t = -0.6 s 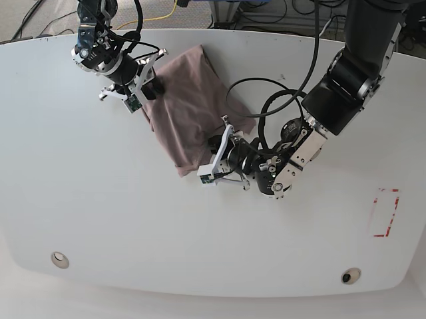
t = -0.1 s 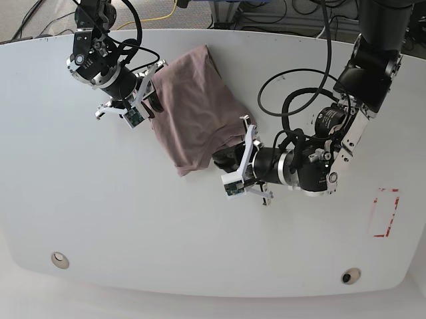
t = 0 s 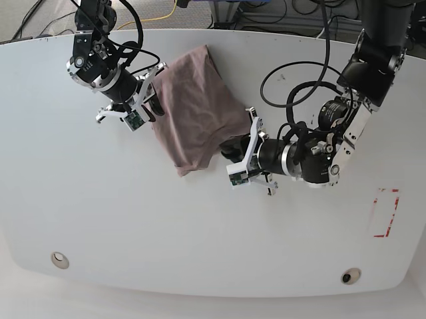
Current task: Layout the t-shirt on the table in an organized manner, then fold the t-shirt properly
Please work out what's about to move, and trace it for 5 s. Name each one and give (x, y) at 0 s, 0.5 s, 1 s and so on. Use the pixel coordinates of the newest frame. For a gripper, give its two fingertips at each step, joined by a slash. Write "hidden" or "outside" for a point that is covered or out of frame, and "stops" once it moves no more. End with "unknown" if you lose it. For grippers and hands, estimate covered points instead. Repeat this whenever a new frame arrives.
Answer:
mauve t-shirt: (197, 109) (196, 109) (194, 108) (193, 109) (192, 110) (191, 110) (195, 112) (228, 121) (313, 124) (369, 116) (399, 118)
robot's left gripper: (220, 153)/(219, 150) (231, 106)/(230, 103) (231, 119)/(230, 116) (223, 136)/(223, 134) (228, 152)/(227, 149) (185, 158)/(183, 156) (154, 121)/(152, 119) (207, 129)/(205, 128) (303, 127)/(301, 126) (362, 117)/(360, 116) (399, 119)/(397, 118)
robot's right gripper: (161, 116)/(154, 121) (167, 129)/(161, 134) (171, 113)/(165, 117) (174, 100)/(168, 104) (162, 126)/(156, 130) (98, 158)/(90, 161) (93, 159)/(85, 163) (95, 151)/(88, 155) (101, 149)/(94, 152) (102, 140)/(95, 144) (103, 137)/(96, 141)

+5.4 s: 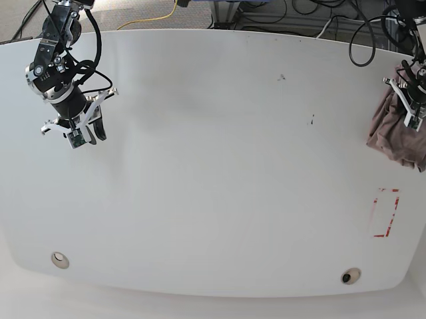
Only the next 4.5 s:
robot's left gripper: (407, 119)/(405, 118) (389, 153)/(387, 152) (337, 173)/(334, 172) (315, 144)/(312, 143) (308, 68)/(305, 67) (317, 5)/(314, 4) outside (310, 1)/(308, 0) (306, 9)/(304, 9) (302, 9)/(300, 8)
robot's right gripper: (103, 140)/(95, 143) (109, 152)/(102, 155) (130, 154)/(122, 157) (128, 102)/(120, 105) (130, 44)/(122, 47) outside outside outside outside outside

